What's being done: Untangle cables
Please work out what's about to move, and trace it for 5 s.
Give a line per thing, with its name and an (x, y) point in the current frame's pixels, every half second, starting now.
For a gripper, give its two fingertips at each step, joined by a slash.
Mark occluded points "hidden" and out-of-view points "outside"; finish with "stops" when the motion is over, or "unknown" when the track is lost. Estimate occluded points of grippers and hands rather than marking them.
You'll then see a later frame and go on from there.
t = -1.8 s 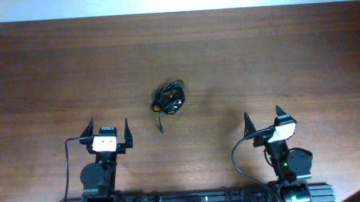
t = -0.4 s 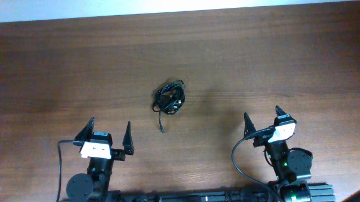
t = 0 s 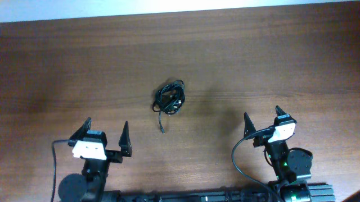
tangled black cable bundle: (169, 99) (169, 99) (169, 99) (169, 99) (167, 102) (160, 107) (157, 109) (157, 109) (156, 110) (151, 97) (145, 82)
robot's left gripper: (91, 117)/(126, 121) (99, 98)/(131, 101) (131, 74)/(158, 82) (147, 88)/(161, 87) (156, 98)/(160, 98) (140, 102)/(143, 100) (129, 106)/(146, 99) (135, 103)/(148, 99) (136, 108)/(148, 106) (139, 109)/(140, 109) (128, 83)/(128, 83)
robot's right gripper: (246, 113)/(274, 107) (246, 113)/(274, 107) (246, 113)/(274, 107) (246, 113)/(274, 107) (246, 113)/(274, 107) (246, 113)/(274, 107) (246, 113)/(274, 107) (246, 113)/(274, 107) (246, 113)/(273, 107) (246, 113)/(274, 107) (239, 116)/(262, 107)

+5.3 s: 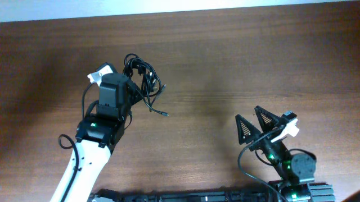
tangled black cable bundle: (143, 80) (145, 89) (150, 97) (159, 102) (161, 102) (157, 100) (151, 96) (146, 90) (150, 91) (158, 95) (168, 96)
robot's left gripper: (128, 84)/(129, 83) (134, 94)/(135, 93) (139, 96)/(140, 96) (147, 101)/(148, 101) (148, 94)/(149, 94) (157, 94)/(158, 94) (136, 85)/(137, 85) (131, 85)/(131, 84) (129, 85)/(130, 85) (142, 85)/(143, 85) (157, 88)/(158, 88)
robot's right gripper: (238, 115)/(254, 107) (211, 84)/(222, 77) (165, 107)/(172, 99) (156, 93)/(166, 88) (166, 89)/(166, 89) (174, 97)/(179, 91) (168, 110)/(175, 99) (154, 119)/(159, 114) (155, 113)/(155, 113) (163, 103)/(163, 103) (167, 96)/(167, 96)

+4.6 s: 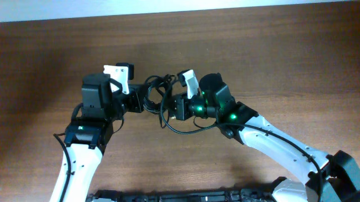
tangled black cable bundle: (159, 96) (170, 96) (170, 97) (168, 98) (173, 92) (167, 90) (163, 88) (166, 90) (171, 93) (170, 92) (163, 87)
robot's left gripper: (146, 86)/(146, 86) (158, 89)/(159, 89) (146, 85)/(147, 85) (155, 89)/(155, 89) (156, 94)/(156, 94) (144, 81)/(145, 82) (151, 85)/(151, 85) (144, 74)/(162, 89) (161, 89)/(172, 95) (158, 85)/(159, 85) (150, 75)/(151, 75)
robot's right gripper: (163, 102)/(163, 102) (168, 93)/(169, 93) (176, 90)/(196, 85) (180, 95)/(200, 84) (175, 72)/(195, 59) (177, 82)/(187, 83) (171, 73)/(172, 74) (170, 77)/(170, 77) (169, 82)/(169, 83) (177, 81)/(177, 81) (176, 87)/(176, 87)

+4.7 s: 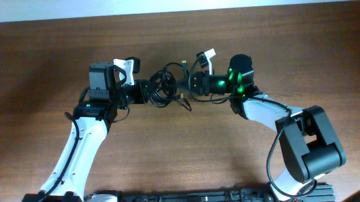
tangled black cable bundle: (166, 88) (160, 87) (155, 86) (167, 93) (178, 101) (171, 101) (163, 98) (157, 96) (159, 97) (177, 106) (177, 104)
robot's left gripper: (154, 84)/(155, 84) (121, 69)/(122, 69) (138, 81)/(139, 82) (161, 89)/(162, 90) (172, 98)/(172, 100) (155, 95)/(155, 96) (155, 96)/(156, 97) (153, 95)/(154, 96) (146, 92)/(146, 93) (175, 105)/(175, 107) (167, 98)/(168, 100)
robot's right gripper: (177, 84)/(177, 84) (179, 87)/(180, 89) (179, 81)/(182, 83) (174, 73)/(176, 73) (192, 54)/(194, 54) (204, 67)/(205, 66) (174, 84)/(172, 82) (174, 77)/(173, 76) (170, 80)/(169, 80) (172, 71)/(170, 69) (188, 72)/(188, 72)

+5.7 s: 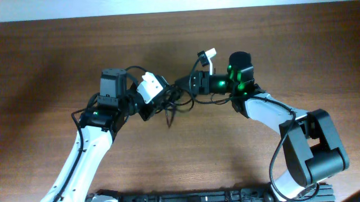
tangled black cable bundle: (172, 100) (169, 99) (166, 93) (166, 92) (166, 95) (167, 97) (167, 98) (168, 100) (169, 101) (173, 104) (176, 107)
robot's left gripper: (165, 93)/(166, 95) (163, 92)/(164, 93) (161, 83)/(162, 84) (158, 83)/(159, 84) (158, 87)/(159, 88) (160, 89)/(161, 90) (160, 91)/(161, 92) (162, 95)/(163, 96) (164, 95)/(165, 97) (166, 96)/(166, 97) (178, 104)/(179, 105)
robot's right gripper: (176, 84)/(179, 85) (172, 88)/(177, 89) (176, 93)/(185, 96) (191, 86)/(200, 91) (202, 73)/(207, 76) (170, 89)/(170, 89) (165, 87)/(166, 87) (180, 73)/(181, 76) (169, 83)/(171, 85) (167, 80)/(167, 81) (183, 57)/(183, 56)

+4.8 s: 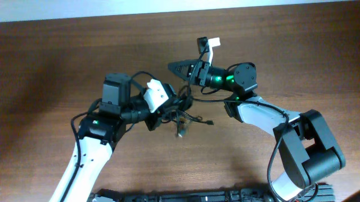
tangled black cable bundle: (178, 108) (174, 106) (176, 111) (173, 111) (170, 110) (168, 111) (167, 109) (169, 109) (165, 108) (155, 105) (147, 100)
robot's left gripper: (176, 103)/(177, 104) (166, 98)/(167, 99) (169, 103)/(169, 105) (163, 100)/(163, 101) (160, 99)/(160, 100) (156, 98)/(156, 99) (157, 98)/(158, 99) (162, 103)/(162, 104) (159, 97)/(159, 98) (145, 92)/(146, 92) (126, 89)/(127, 89)
robot's right gripper: (169, 66)/(169, 66) (201, 67)/(201, 66) (178, 85)/(179, 77) (181, 96)/(178, 88) (177, 102)/(174, 92) (169, 105)/(166, 94) (163, 90)/(164, 84) (175, 71)/(182, 70) (207, 56)/(220, 56) (194, 74)/(197, 76) (178, 76)/(184, 75)

